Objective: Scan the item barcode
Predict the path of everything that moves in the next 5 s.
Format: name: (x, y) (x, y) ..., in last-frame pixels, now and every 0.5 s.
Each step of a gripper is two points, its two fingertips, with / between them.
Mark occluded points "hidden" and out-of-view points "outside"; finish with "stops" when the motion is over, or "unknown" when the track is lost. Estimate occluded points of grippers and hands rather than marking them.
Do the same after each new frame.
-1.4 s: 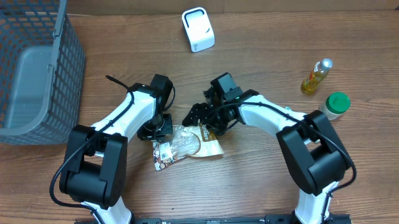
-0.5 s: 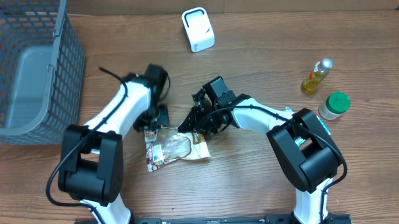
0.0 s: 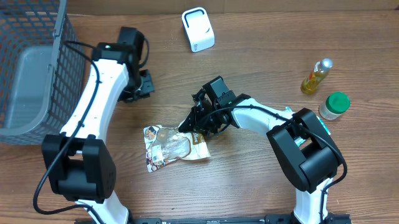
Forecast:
clear and tan snack pouch: (175, 147) (175, 147) (175, 147) (179, 121) (186, 77) (193, 34) (200, 19) (201, 20) (198, 24) (196, 32) (196, 34)
robot's left gripper: (135, 98)/(142, 96) (97, 105)/(125, 91) stops
robot's right gripper: (182, 131)/(184, 132) (182, 131)/(184, 132) (182, 131)/(184, 132) (181, 128)/(181, 129) (185, 89)/(185, 89) (210, 23)/(210, 23) (206, 3)/(206, 3) (194, 4)/(194, 4) (193, 11)/(193, 11) (188, 23)/(188, 23) (190, 25)/(190, 25)

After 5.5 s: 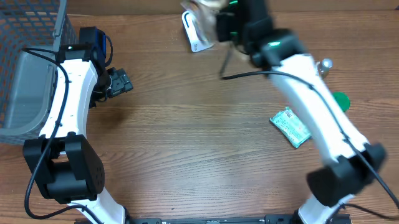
clear and tan snack pouch: (211, 21) (223, 52) (235, 84) (245, 109) stops
robot's left gripper: (96, 104)/(125, 91) (96, 104)/(125, 91) (96, 104)/(125, 91) (96, 104)/(125, 91) (96, 104)/(125, 91) (97, 104)/(126, 91) (92, 91)/(126, 76) (79, 94)/(115, 78) (98, 80)/(129, 64) (113, 80)/(140, 70) (115, 104)/(142, 97)
robot's right gripper: (228, 18)/(228, 18) (252, 88)/(252, 88) (253, 85)/(282, 87) (252, 79)/(281, 82) stops

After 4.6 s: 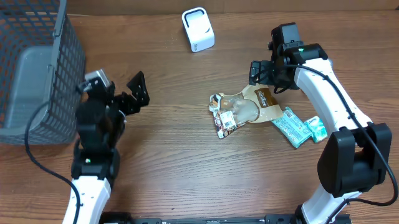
robot's left gripper: (114, 83)/(141, 75) (116, 108)/(142, 101) (115, 127)/(141, 120) (111, 138)/(137, 129) (106, 135)/(135, 128) stops

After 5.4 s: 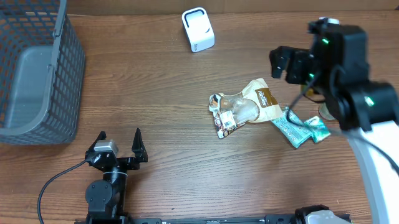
robot's right gripper: (275, 56)/(311, 59) (299, 86)/(339, 87) (296, 135)/(331, 134) (301, 124)/(337, 120) (289, 124)/(323, 115) (274, 129)/(304, 124) stops

